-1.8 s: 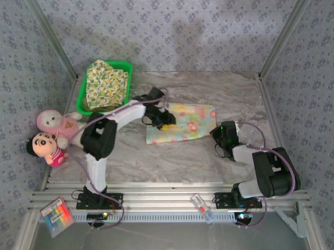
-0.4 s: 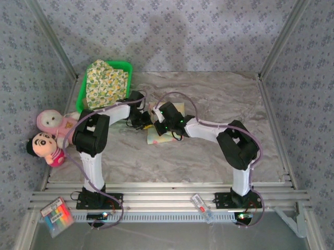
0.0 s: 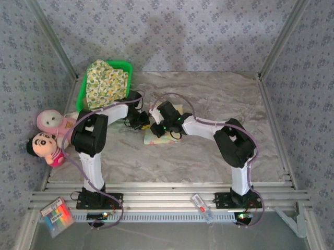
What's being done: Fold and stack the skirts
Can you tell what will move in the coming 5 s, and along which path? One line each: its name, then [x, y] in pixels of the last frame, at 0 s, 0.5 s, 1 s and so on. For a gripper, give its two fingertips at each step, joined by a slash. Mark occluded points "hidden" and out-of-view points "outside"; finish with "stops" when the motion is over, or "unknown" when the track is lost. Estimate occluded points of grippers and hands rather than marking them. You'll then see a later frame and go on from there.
pastel floral skirt: [163, 124] [161, 126] [162, 127] [164, 131] [164, 133] [164, 133] [165, 130] stops
robot's left gripper: [147, 127]/[149, 126] [140, 123]/[144, 121] [165, 129]/[169, 128] [147, 129]/[154, 127] [142, 127]/[151, 124] [142, 130]/[151, 127] [143, 129]/[145, 129] stops
robot's right gripper: [152, 130]/[153, 129] [169, 116]/[172, 114] [172, 114]/[172, 114] [179, 132]/[182, 133] [181, 121]/[187, 121] [176, 127]/[179, 126] [177, 117]/[178, 117] [177, 118]/[179, 118] [176, 120]/[181, 120] [178, 120]/[183, 120] [178, 119]/[179, 119]

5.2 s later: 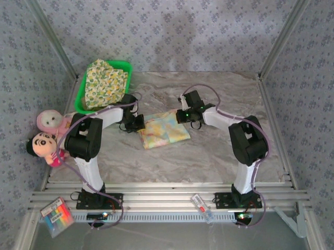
pastel floral skirt: [164, 129] [163, 124] [163, 124] [169, 123] [197, 115] [226, 106] [237, 103] stops
lemon print skirt: [104, 85] [104, 85] [104, 85] [104, 85] [104, 85] [104, 85] [104, 85] [104, 85] [104, 85] [125, 92] [145, 100]
robot's left gripper: [143, 129]/[143, 129] [141, 128]/[142, 128] [142, 128]/[142, 128] [140, 128]/[143, 126] [123, 112]/[136, 101] [105, 113]/[117, 100] [96, 108]/[109, 96] [81, 104]/[95, 93] [85, 100]/[94, 94] [92, 92]/[92, 92] [151, 78]/[151, 78]
robot's right gripper: [178, 117]/[178, 117] [179, 113]/[179, 113] [166, 115]/[177, 112] [158, 131]/[172, 122] [192, 122]/[208, 119] [227, 112]/[244, 110] [231, 108]/[248, 106] [224, 102]/[243, 101] [224, 107]/[242, 111] [240, 105]/[256, 115] [240, 103]/[255, 113]

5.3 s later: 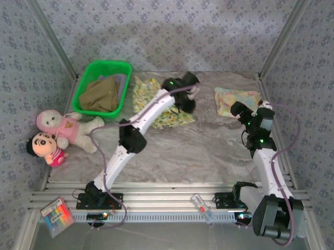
lemon print skirt: [158, 104] [173, 108] [174, 107] [168, 107] [175, 113] [181, 119] [181, 129] [177, 136] stops
robot's left gripper: [185, 108]/[190, 110] [177, 106]/[193, 111] [147, 111]/[163, 107] [137, 109]/[153, 102] [126, 104]/[141, 96] [123, 103]/[139, 95] [127, 109]/[142, 101] [144, 115]/[160, 110] [157, 129]/[169, 127] [172, 138]/[180, 141] [176, 146]/[180, 148]
robot's right gripper: [237, 104]/[251, 114] [210, 113]/[224, 119] [193, 110]/[208, 110] [188, 114]/[189, 114] [200, 82]/[201, 81] [191, 94]/[192, 94] [166, 143]/[172, 134] [195, 128]/[206, 129] [193, 138]/[202, 139] [194, 139]/[204, 140] [197, 139]/[200, 139]

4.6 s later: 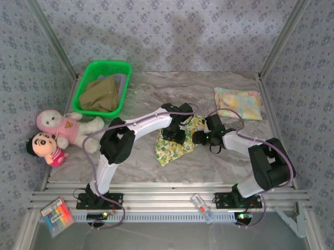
lemon print skirt: [177, 136] [179, 137] [189, 130] [179, 131] [175, 131] [176, 132] [176, 132] [176, 124] [174, 91] [173, 72] [177, 84]
robot's left gripper: [171, 141]/[179, 144] [177, 146]/[177, 146] [153, 122]/[161, 120] [138, 122]/[153, 115] [134, 132]/[150, 127] [133, 139]/[146, 136] [136, 140]/[145, 137] [137, 134]/[137, 134] [122, 63]/[123, 63] [130, 46]/[131, 46] [131, 81]/[140, 79]
robot's right gripper: [195, 139]/[204, 140] [198, 138]/[199, 139] [200, 127]/[200, 127] [185, 125]/[185, 125] [192, 144]/[193, 144] [194, 144]/[194, 144] [194, 143]/[194, 144] [195, 137]/[196, 137] [213, 73]/[213, 73] [211, 51]/[211, 52] [204, 97]/[208, 99]

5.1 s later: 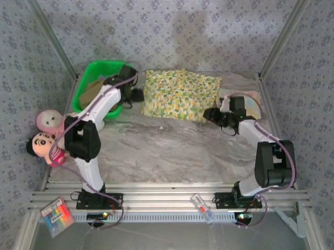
lemon print skirt: [180, 95] [178, 97] [178, 97] [167, 104] [162, 106] [167, 107] [174, 109] [178, 111] [173, 114] stops
robot's left gripper: [125, 100]/[139, 98] [125, 111]/[142, 104] [151, 109]/[165, 103] [163, 134]/[179, 131] [173, 114]/[190, 115] [132, 99]/[148, 92] [135, 103]/[150, 96] [144, 124]/[158, 118] [132, 132]/[147, 123] [122, 137]/[136, 126] [127, 137]/[141, 127]
robot's right gripper: [203, 114]/[208, 116] [200, 108]/[214, 114] [188, 106]/[201, 113] [187, 93]/[199, 101] [189, 93]/[202, 101] [153, 117]/[167, 120] [169, 125]/[183, 128] [182, 134]/[197, 134] [189, 150]/[197, 138] [198, 156]/[200, 147] [198, 154]/[199, 152]

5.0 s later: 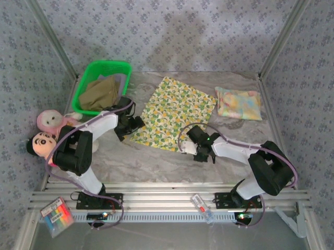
lemon print skirt: [173, 115] [173, 115] [168, 116] [163, 116] [160, 116] [160, 114] [160, 111] [160, 111] [159, 113] [163, 118] [168, 122]
robot's left gripper: [127, 137]/[141, 127] [128, 141]/[136, 135] [134, 139]/[136, 137] [120, 141]/[120, 141] [126, 98]/[127, 98] [133, 90]/[133, 90] [133, 85]/[147, 80] [145, 100]/[161, 95] [144, 113]/[158, 106] [153, 129]/[168, 121] [147, 119]/[163, 112]
robot's right gripper: [198, 154]/[198, 152] [197, 150]/[197, 150] [196, 150]/[196, 150] [192, 151]/[192, 151] [195, 118]/[196, 117] [196, 114]/[196, 114] [191, 109]/[203, 106] [173, 105]/[187, 109] [166, 117]/[180, 123] [182, 124]/[196, 130] [193, 116]/[207, 123]

